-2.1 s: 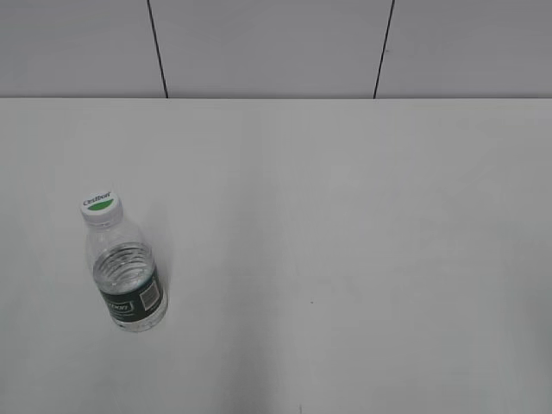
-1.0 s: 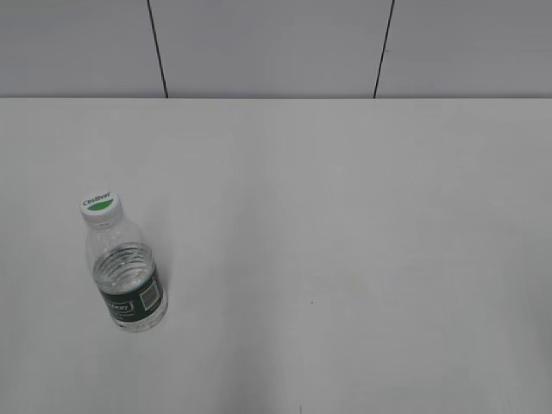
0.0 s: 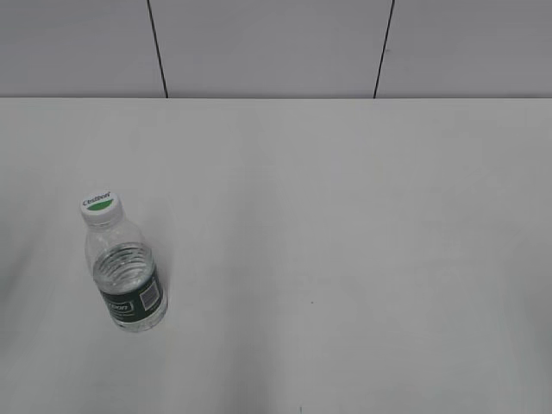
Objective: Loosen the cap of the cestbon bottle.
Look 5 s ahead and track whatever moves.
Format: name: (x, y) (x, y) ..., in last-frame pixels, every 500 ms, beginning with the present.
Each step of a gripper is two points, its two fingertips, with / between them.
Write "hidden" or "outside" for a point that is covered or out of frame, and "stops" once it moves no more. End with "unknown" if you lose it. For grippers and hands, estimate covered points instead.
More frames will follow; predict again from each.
clear water bottle with green label: (126, 268) (126, 268) (126, 268) (126, 268) (126, 268) (126, 268) (127, 267) (128, 266) (130, 263) (131, 258) (134, 262)
white and green bottle cap: (101, 207) (101, 207) (101, 207) (101, 207) (101, 207) (101, 208) (103, 207) (106, 206) (108, 204) (110, 199) (113, 200)
robot's left gripper: outside outside outside/(10, 209) (21, 251)/(47, 264) (68, 304)/(94, 320) (90, 307)/(121, 326) (98, 294)/(128, 317) (95, 269)/(124, 294) (130, 270)/(152, 298) (149, 254)/(169, 281) (158, 271)/(173, 294)

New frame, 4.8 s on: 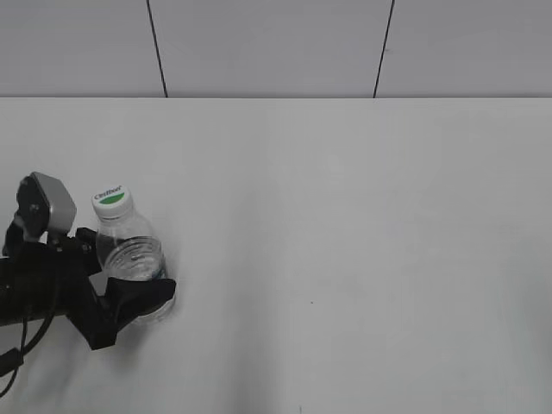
clear water bottle with green label: (133, 260) (136, 265) (187, 221) (245, 186) (263, 187) (272, 195) (275, 198) (277, 201) stops
white and green bottle cap: (112, 201) (115, 197) (165, 156) (229, 127) (253, 130) (268, 138) (271, 140) (273, 145) stops
robot's left gripper: (154, 261)/(172, 289) (160, 275)/(173, 296) (206, 248)/(215, 272) (267, 192)/(277, 215) (284, 201)/(294, 221) (287, 209)/(297, 229) (289, 210)/(299, 230) (290, 213)/(300, 233) (292, 217)/(301, 238) stops

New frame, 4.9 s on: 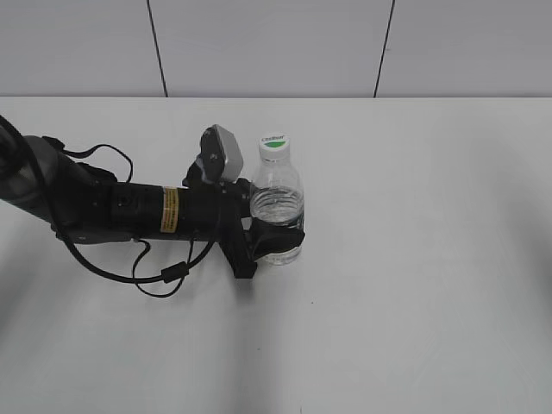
robot's right gripper: outside outside (430, 63)/(482, 75) (347, 99)/(399, 110) (278, 110)/(329, 121) (248, 127)/(300, 137) (246, 144)/(297, 151) (251, 143)/(297, 149) (253, 143)/(298, 149) (256, 148)/(301, 153) (263, 149)/(293, 152)

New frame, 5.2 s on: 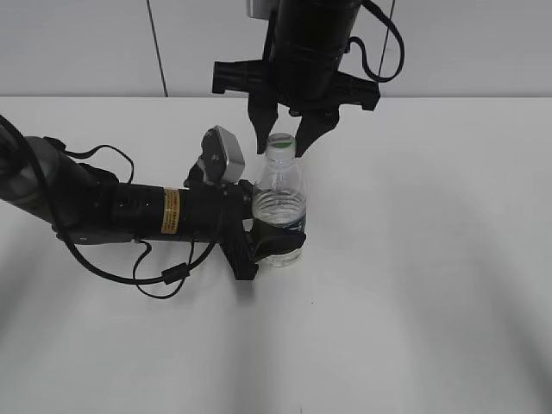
clear water bottle with green label: (280, 206) (280, 206) (280, 207) (279, 209) (279, 209) (278, 209) (278, 210) (278, 212) (279, 213) (280, 215) (281, 218)
white and green bottle cap: (281, 147) (282, 149) (282, 150) (279, 151) (278, 151) (276, 149) (274, 149) (273, 148) (277, 139) (288, 124) (298, 109)
robot's left gripper: (294, 218)/(302, 239) (294, 219)/(302, 240) (294, 219)/(302, 240) (295, 222)/(302, 244) (295, 222)/(302, 244) (295, 222)/(302, 244) (295, 224)/(301, 246) (296, 225)/(303, 248) (298, 226)/(304, 248) (298, 227)/(304, 250) (299, 230)/(304, 253)
robot's right gripper: (264, 149)/(294, 151) (268, 158)/(288, 144) (276, 161)/(281, 140) (274, 166)/(268, 144) (276, 167)/(266, 145) (280, 166)/(262, 146) (279, 165)/(255, 149) (276, 167)/(255, 147) (276, 156)/(255, 136) (278, 149)/(264, 127) (275, 127)/(274, 104)

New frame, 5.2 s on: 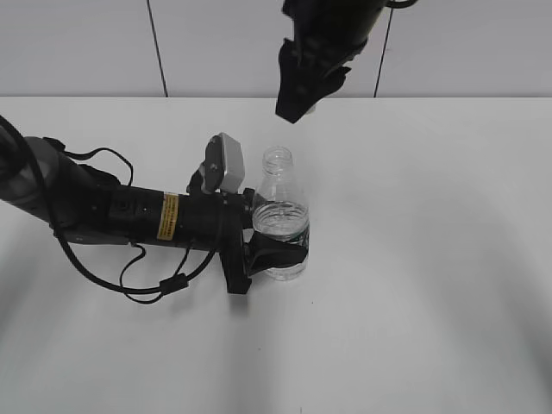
white and green bottle cap: (302, 104) (427, 110) (471, 184) (476, 223) (469, 227) (464, 233) stops
robot's left gripper: (299, 230)/(304, 253) (299, 230)/(304, 253) (299, 230)/(305, 252) (299, 230)/(305, 252) (299, 230)/(305, 252) (298, 229)/(304, 251) (296, 220)/(305, 244) (296, 207)/(310, 237) (301, 158)/(317, 187) (288, 82)/(312, 109) (101, 15)/(151, 34)
robot's right gripper: (290, 114)/(297, 96) (410, 118)/(431, 115) (457, 200)/(479, 199) (460, 226)/(482, 225) (452, 226)/(479, 225) (448, 218)/(479, 218) (445, 194)/(476, 194) (445, 194)/(476, 194) (451, 192)/(482, 191) (468, 160)/(502, 160) (476, 118)/(511, 118)

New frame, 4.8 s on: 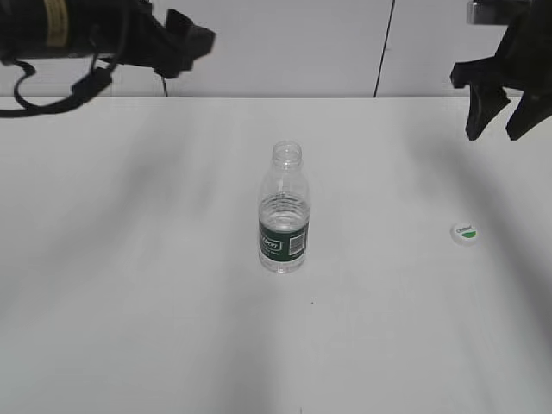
robot's left gripper: (168, 19)/(210, 41) (28, 82)/(85, 91) (19, 126)/(77, 129) outside/(27, 152) outside outside stops
robot's right gripper: (472, 138)/(507, 138) (481, 102)/(518, 103) (501, 75)/(540, 76) outside outside outside stops

